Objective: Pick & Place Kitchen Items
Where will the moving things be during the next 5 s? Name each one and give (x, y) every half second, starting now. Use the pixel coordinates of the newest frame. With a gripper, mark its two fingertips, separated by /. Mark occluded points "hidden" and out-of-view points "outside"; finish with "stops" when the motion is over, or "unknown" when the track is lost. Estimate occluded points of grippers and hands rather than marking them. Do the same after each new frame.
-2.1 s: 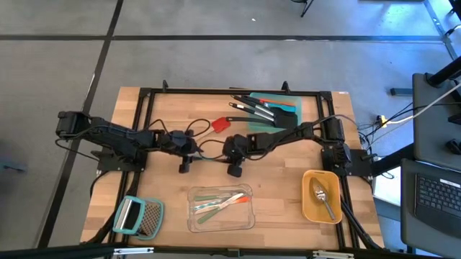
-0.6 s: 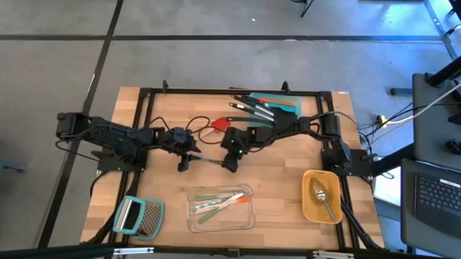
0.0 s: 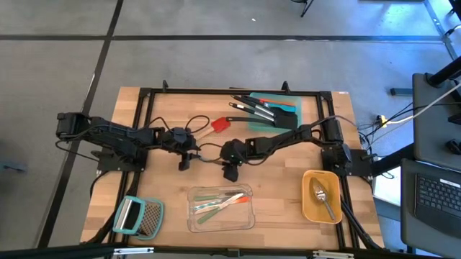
teal-handled knife: (210, 160) (213, 162) (216, 163) (219, 159) (222, 150) (222, 150) (222, 149) (224, 148) (222, 150) (218, 152) (216, 151)
robot's left gripper: (201, 151)/(201, 157) (201, 149)/(201, 155) (201, 146)/(201, 152) (201, 148)/(201, 153) (201, 151)/(202, 157) (203, 147)/(203, 153) (214, 144)/(214, 151) (217, 148)/(216, 154) (215, 152)/(215, 153) (212, 152)/(212, 153) (210, 151)/(210, 152)
robot's right gripper: (226, 170)/(228, 161) (226, 173)/(228, 165) (227, 169)/(228, 164) (227, 164)/(228, 160) (234, 154)/(235, 151) (234, 154)/(236, 151) (235, 154)/(236, 150) (238, 150)/(239, 147) (238, 150)/(239, 147) (230, 150)/(233, 144) (225, 163)/(230, 154)

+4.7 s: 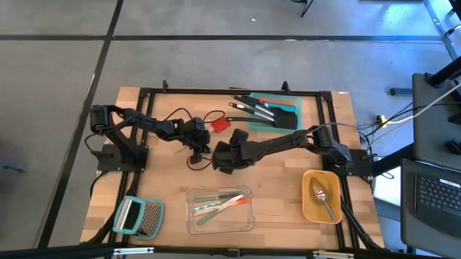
teal-handled knife: (216, 152) (215, 151) (215, 151) (215, 151) (215, 151) (215, 151) (214, 150) (213, 149) (212, 150) (210, 151) (205, 157)
robot's right gripper: (227, 149)/(231, 141) (228, 160)/(232, 151) (229, 159)/(232, 151) (226, 157)/(228, 149) (232, 157)/(233, 151) (232, 157)/(233, 157) (234, 157)/(234, 157) (234, 154)/(234, 154) (230, 152)/(230, 152) (233, 155)/(235, 150) (232, 148)/(233, 138)

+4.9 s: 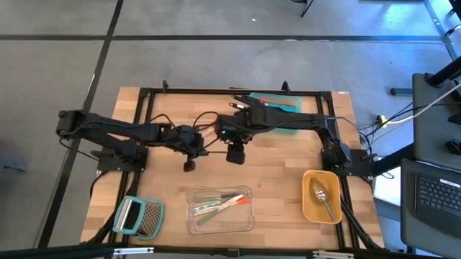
teal-handled knife: (205, 152) (208, 176) (212, 200) (216, 212) (220, 215) (222, 218) (224, 216) stops
robot's left gripper: (208, 154)/(208, 155) (219, 177)/(219, 178) (221, 203)/(221, 204) (215, 215)/(215, 215) (215, 217)/(215, 217) (215, 221)/(215, 221) (219, 218)/(219, 218) (223, 215)/(223, 217) (226, 210)/(227, 216) (227, 192)/(228, 198) (208, 151)/(211, 155)
robot's right gripper: (231, 148)/(232, 139) (244, 158)/(244, 146) (257, 169)/(256, 155) (260, 180)/(259, 167) (260, 183)/(261, 169) (265, 181)/(266, 169) (264, 177)/(266, 165) (265, 177)/(266, 164) (265, 179)/(266, 166) (263, 176)/(264, 163) (258, 161)/(260, 150)

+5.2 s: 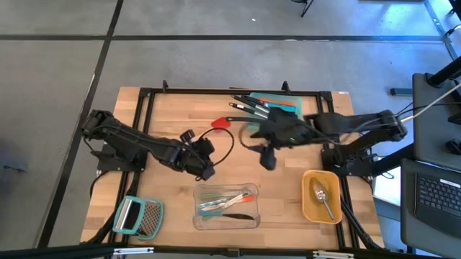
red spatula with wooden handle: (204, 134) (204, 134) (204, 134) (204, 134) (204, 134) (204, 134) (205, 135) (212, 134) (219, 133) (224, 135) (226, 136)
robot's left gripper: (207, 147)/(210, 152) (195, 142)/(197, 145) (201, 124)/(203, 126) (215, 124)/(217, 126) (224, 144)/(225, 147) (220, 130)/(221, 132) (213, 123)/(214, 124) (215, 135)/(216, 136) (217, 144)/(217, 145) (217, 130)/(217, 134) (214, 128)/(215, 135)
robot's right gripper: (248, 148)/(251, 138) (236, 142)/(239, 133) (232, 146)/(234, 138) (232, 150)/(233, 142) (233, 151)/(235, 143) (231, 150)/(234, 142) (231, 150)/(234, 142) (231, 151)/(234, 143) (231, 151)/(234, 143) (236, 148)/(239, 140) (237, 157)/(240, 149)

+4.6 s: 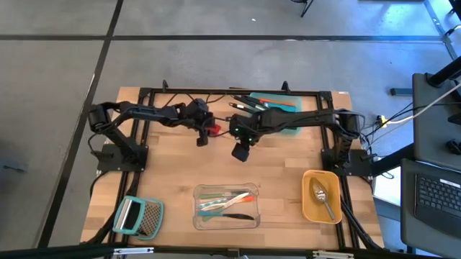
robot's left gripper: (217, 129)/(217, 134) (214, 131)/(215, 137) (213, 144)/(213, 149) (223, 131)/(223, 137) (223, 135)/(223, 141) (220, 140)/(222, 146) (222, 148)/(223, 155) (222, 136)/(223, 142) (205, 128)/(208, 132) (204, 124)/(208, 127) (211, 143)/(214, 147)
robot's right gripper: (237, 151)/(241, 143) (237, 158)/(240, 151) (237, 160)/(241, 153) (237, 162)/(241, 154) (238, 163)/(242, 155) (238, 163)/(242, 155) (239, 163)/(242, 155) (237, 161)/(240, 153) (229, 141)/(233, 134) (228, 148)/(233, 141) (230, 149)/(234, 142)

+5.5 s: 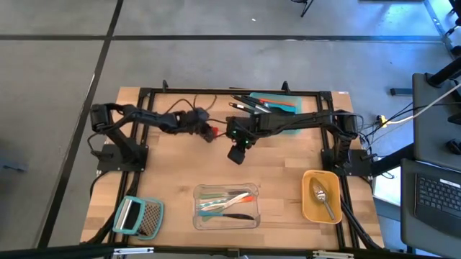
red spatula with wooden handle: (223, 140) (223, 140) (223, 140) (223, 140) (222, 141) (222, 142) (224, 143) (223, 149) (222, 154) (222, 160) (222, 164)
robot's left gripper: (210, 126)/(213, 129) (212, 133)/(215, 136) (215, 148)/(217, 151) (221, 130)/(222, 136) (224, 129)/(225, 137) (222, 137)/(223, 145) (222, 149)/(222, 157) (219, 161)/(220, 169) (220, 162)/(220, 164) stops
robot's right gripper: (232, 153)/(236, 147) (232, 154)/(236, 147) (232, 153)/(236, 147) (233, 154)/(237, 148) (236, 155)/(240, 148) (237, 156)/(241, 149) (237, 156)/(241, 149) (237, 156)/(241, 149) (240, 163)/(241, 155) (243, 164)/(244, 156) (242, 176)/(244, 169)

